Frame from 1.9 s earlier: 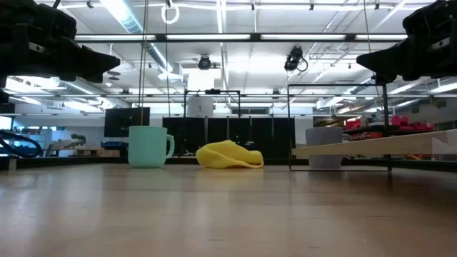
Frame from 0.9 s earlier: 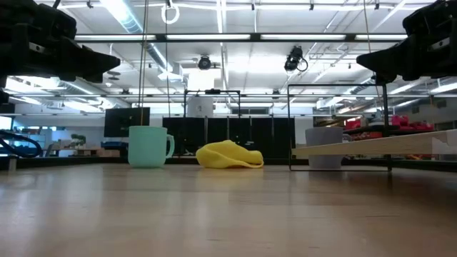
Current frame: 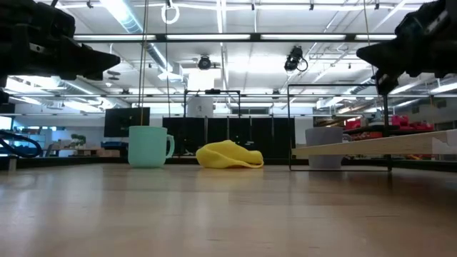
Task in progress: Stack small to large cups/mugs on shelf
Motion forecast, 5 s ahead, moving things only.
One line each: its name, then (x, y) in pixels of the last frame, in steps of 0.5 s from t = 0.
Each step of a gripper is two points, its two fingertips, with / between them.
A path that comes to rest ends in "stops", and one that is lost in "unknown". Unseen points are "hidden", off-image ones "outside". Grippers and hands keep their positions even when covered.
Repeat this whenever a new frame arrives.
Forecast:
robot's left gripper: (120, 62)/(117, 61) (120, 48)/(117, 45) (118, 30)/(115, 26) (118, 26)/(114, 22) (118, 26)/(115, 22) (119, 35)/(116, 30) (120, 36)/(117, 31) stops
robot's right gripper: (356, 56)/(355, 56) outside outside (340, 39)/(343, 39) (340, 98)/(343, 99) (329, 115)/(333, 115) (332, 123)/(338, 122) (329, 132)/(335, 131) (329, 132)/(333, 132) (330, 132)/(330, 132) (329, 128)/(330, 128)

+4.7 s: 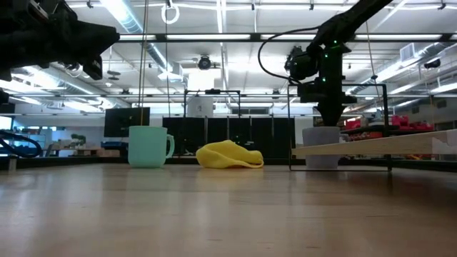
gray mug: (323, 148) (325, 146) (328, 145) (320, 148) (320, 148) (320, 148) (320, 148) (316, 148) (316, 132) (319, 89) (334, 38)
robot's right gripper: (329, 132)/(330, 132) (327, 118)/(327, 118) (331, 124)/(331, 124) (326, 132)/(326, 132) (321, 132)/(326, 132) (320, 132)/(324, 132) (323, 138)/(327, 138) (322, 136)/(323, 136) (322, 121)/(322, 121) (325, 76)/(325, 76) (338, 27)/(338, 28)

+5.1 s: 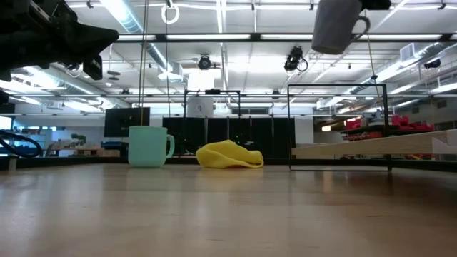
gray mug: (338, 24) (381, 57) (380, 93) (368, 101) (363, 112) stops
robot's left gripper: (119, 37)/(119, 36) (119, 37)/(119, 36) (120, 39)/(119, 38) (120, 39)/(119, 38) (120, 40)/(119, 39) (120, 40)/(119, 39) (120, 40)/(119, 39) (127, 43)/(127, 42) (132, 79)/(133, 78) (145, 113)/(148, 112) (126, 121)/(133, 119)
robot's right gripper: (345, 22)/(346, 23) (382, 51)/(382, 52) (378, 87)/(379, 87) (365, 92)/(365, 93) (363, 102)/(363, 102) (361, 101)/(363, 103) (362, 94)/(364, 96) (364, 69)/(366, 72) (351, 59)/(353, 63) (356, 61)/(357, 65) (359, 64)/(361, 68)

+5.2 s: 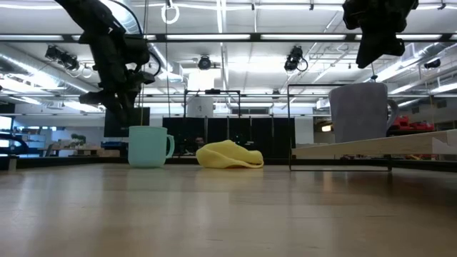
mint green mug: (149, 147) (149, 147) (150, 144) (153, 140) (168, 112) (199, 97) (235, 93) (247, 111) (257, 129) (262, 141) (262, 141)
robot's left gripper: (125, 123)/(132, 121) (130, 126)/(137, 124) (133, 139)/(139, 138) (139, 138)/(139, 137) (158, 113)/(158, 113) (187, 100)/(187, 100) (227, 91)/(228, 91) (237, 110)/(237, 110) (245, 124)/(245, 124) (249, 132)/(249, 132) (246, 133)/(250, 132)
robot's right gripper: (358, 64)/(360, 68) (358, 65)/(360, 68) (357, 65)/(360, 69) (357, 65)/(359, 69) (357, 65)/(359, 69) (355, 58)/(356, 62) (366, 46)/(366, 52) (372, 35)/(371, 42) (366, 58)/(365, 64) stops

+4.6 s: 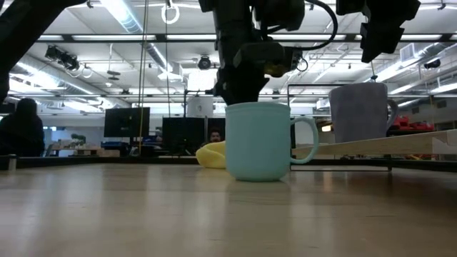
robot's left gripper: (248, 132)/(249, 132) (246, 132)/(250, 131) (243, 121)/(247, 118) (198, 95)/(200, 95) (181, 86)/(182, 87) (155, 47)/(157, 47) (133, 96)/(134, 95) (121, 120)/(123, 120) (136, 119)/(137, 119) (140, 118)/(141, 118) (140, 118)/(141, 118)
robot's right gripper: (366, 57)/(365, 63) (366, 57)/(365, 63) (363, 55)/(362, 61) (351, 47)/(349, 53) (333, 49)/(333, 55) (327, 40)/(325, 47) (283, 55)/(283, 61) (278, 97)/(278, 101) (264, 91)/(264, 97) (264, 116)/(264, 121) (263, 120)/(263, 123)

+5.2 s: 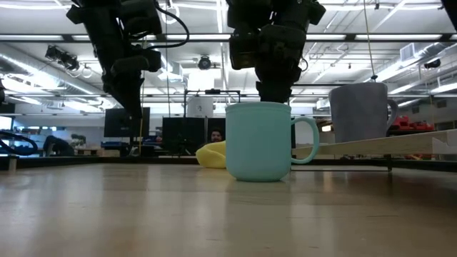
mint green mug: (262, 141) (264, 139) (267, 137) (283, 97) (309, 33) (377, 48) (418, 65) (427, 77) (428, 79) (429, 82) (433, 90)
robot's right gripper: (263, 120)/(263, 123) (262, 124)/(262, 127) (262, 125)/(262, 127) (265, 111)/(265, 111) (303, 33)/(303, 33) (361, 45)/(361, 45) (406, 68)/(406, 68) (406, 76)/(406, 76) (405, 76)/(405, 76) (406, 79)/(406, 79) (409, 85)/(409, 85)

